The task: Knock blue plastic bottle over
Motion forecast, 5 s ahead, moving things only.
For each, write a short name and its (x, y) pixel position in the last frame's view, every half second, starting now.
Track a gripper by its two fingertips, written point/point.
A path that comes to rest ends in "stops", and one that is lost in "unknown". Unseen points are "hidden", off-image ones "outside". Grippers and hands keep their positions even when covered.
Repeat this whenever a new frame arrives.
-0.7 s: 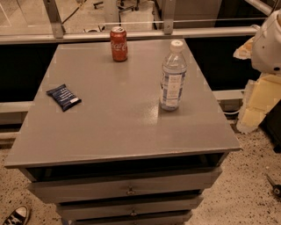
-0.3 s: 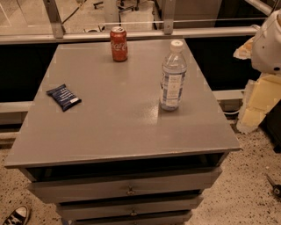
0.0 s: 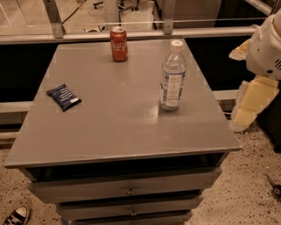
clear plastic bottle with blue label: (173, 78) (173, 78) (173, 78) (173, 78) (173, 78) (166, 77) (154, 83) (139, 92) (125, 101) stops
robot gripper with yellow fingers: (236, 128)/(231, 56) (212, 121)/(216, 55) (192, 115)/(204, 54) (179, 111)/(194, 55) (167, 109)/(183, 57) (153, 105)/(170, 53) (142, 107)/(157, 55) (132, 111)/(144, 60) (123, 116)/(131, 65) (128, 116)/(135, 65) (145, 108)/(151, 56)

